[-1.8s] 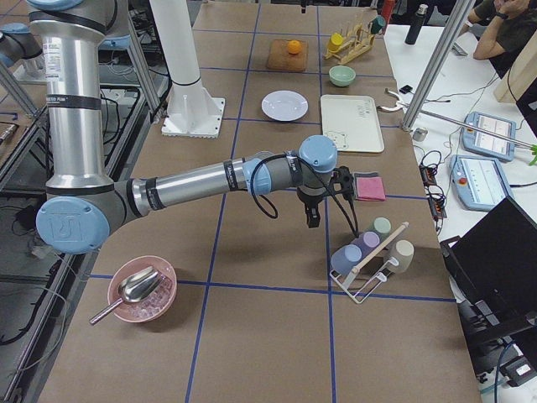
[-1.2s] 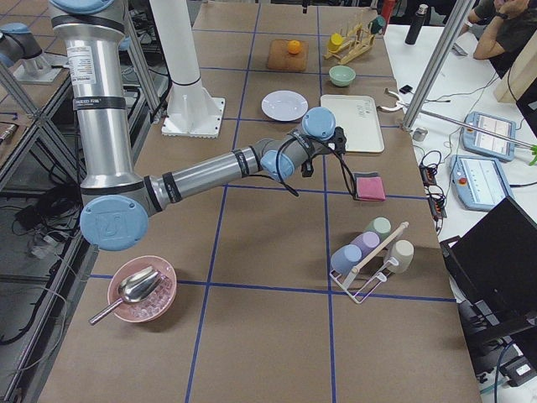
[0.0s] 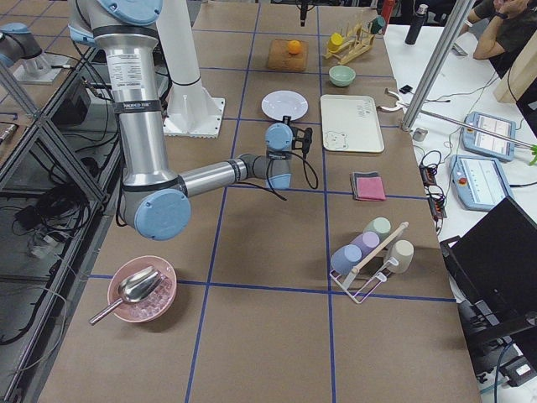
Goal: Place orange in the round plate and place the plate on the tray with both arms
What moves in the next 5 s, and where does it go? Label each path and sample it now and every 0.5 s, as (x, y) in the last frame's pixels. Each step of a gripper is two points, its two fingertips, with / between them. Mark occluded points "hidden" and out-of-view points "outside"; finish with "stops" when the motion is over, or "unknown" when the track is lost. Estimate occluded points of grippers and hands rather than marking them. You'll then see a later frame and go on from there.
orange: (294, 47) (294, 47) (294, 47) (294, 47) (294, 47) (293, 54) (292, 66) (288, 77) (276, 89) (274, 94) (274, 96)
robot's left gripper: (304, 23)/(302, 30) (300, 33)/(299, 41) (297, 38)/(297, 46) (297, 43)/(296, 50) (296, 45)/(296, 53) (299, 47)/(299, 53) (303, 57)/(305, 62) (289, 77)/(291, 84) (277, 90)/(279, 97) (277, 93)/(279, 101) (277, 94)/(279, 102)
robot's right gripper: (285, 119)/(281, 141) (279, 107)/(275, 128) (279, 99)/(274, 119) (279, 98)/(275, 118) (279, 98)/(275, 118) (280, 98)/(275, 118) (284, 98)/(280, 116) (287, 100)/(283, 118) (287, 101)/(284, 119) (285, 104)/(282, 121) (288, 98)/(285, 115)

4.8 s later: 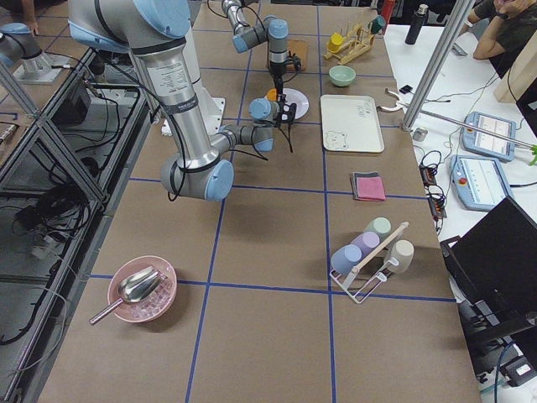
orange: (274, 96) (275, 97) (277, 99) (279, 97) (280, 94) (296, 87) (314, 79) (347, 97) (357, 109) (355, 116) (354, 117)
round white plate: (285, 104) (285, 104) (285, 104) (286, 102) (286, 99) (298, 91) (311, 83) (339, 97) (350, 109) (351, 117) (350, 119)
robot's left gripper: (277, 94)/(279, 102) (277, 94)/(279, 102) (283, 89)/(284, 97) (290, 79)/(292, 86) (296, 69)/(298, 76) (306, 53)/(306, 60) (313, 41)/(312, 48) (318, 35)/(315, 42) stops
robot's right gripper: (286, 101)/(283, 118) (290, 99)/(287, 116) (286, 106)/(282, 123) (286, 104)/(283, 120) (285, 106)/(285, 110) (292, 97)/(292, 98) (313, 86)/(312, 87) (334, 101)/(334, 102) (338, 115)/(337, 116) (336, 120)/(335, 121) (331, 113)/(323, 129)

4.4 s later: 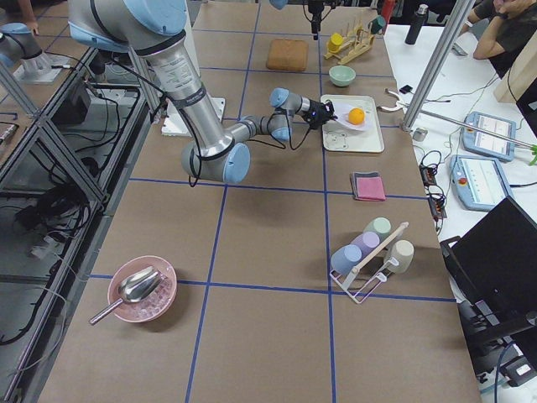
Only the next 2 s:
robot's left gripper: (318, 33)/(316, 41) (318, 33)/(316, 41) (318, 33)/(314, 41) (316, 23)/(311, 32) (311, 13)/(305, 22)
robot's right gripper: (336, 119)/(335, 120) (334, 114)/(327, 127) (322, 121)/(320, 139) (333, 139)/(336, 156) (337, 168)/(342, 187)

